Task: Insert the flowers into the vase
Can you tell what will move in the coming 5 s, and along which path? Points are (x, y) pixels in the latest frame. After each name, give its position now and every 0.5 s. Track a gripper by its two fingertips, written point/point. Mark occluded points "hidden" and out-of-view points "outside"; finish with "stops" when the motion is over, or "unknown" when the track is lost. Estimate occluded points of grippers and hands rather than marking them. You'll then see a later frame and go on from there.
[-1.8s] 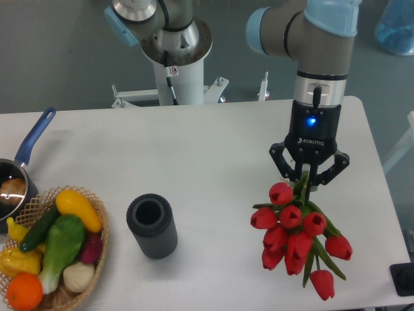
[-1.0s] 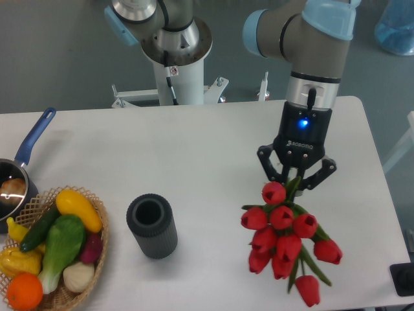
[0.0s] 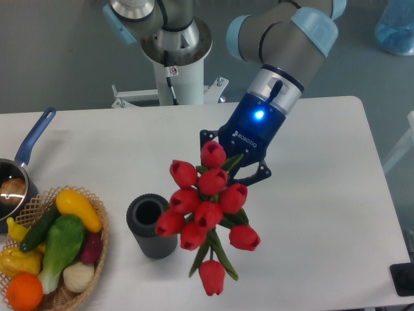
red tulip bouquet: (206, 209) (181, 200) (145, 188) (123, 178) (124, 175) (127, 179) (130, 187) (128, 190) (127, 198) (127, 203) (127, 201)
gripper: (211, 202)/(203, 198) (193, 202)/(187, 197) (157, 200)/(151, 195) (141, 189)/(136, 183) (140, 193)/(135, 187) (140, 196)/(136, 189) (141, 201)/(136, 194) (139, 203)/(134, 196) (136, 208)/(132, 201) (137, 214)/(133, 208) (135, 210)/(132, 204)

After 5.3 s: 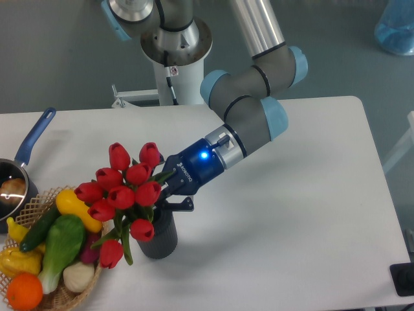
red tulip bouquet: (125, 200) (124, 197) (126, 197) (129, 199) (132, 200) (132, 201) (135, 202) (137, 203) (140, 203) stops
gripper: (135, 211)/(131, 205) (135, 210)/(131, 204) (137, 212)/(134, 206) (143, 215)/(139, 209) (143, 214)/(139, 208) (143, 215)/(139, 209) (147, 217)/(142, 210) (148, 218)/(143, 211) (153, 219)/(148, 211) (154, 220)/(147, 211) (156, 223)/(146, 208)

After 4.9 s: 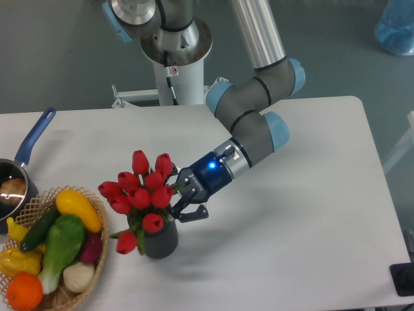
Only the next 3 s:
red tulip bouquet: (142, 201) (143, 207) (145, 213) stops
gripper: (156, 223)/(146, 209) (159, 226)/(145, 205) (168, 229)/(145, 196) (183, 225)/(158, 193) (223, 217)/(193, 190) (278, 179)/(241, 163) (332, 96)/(293, 89)

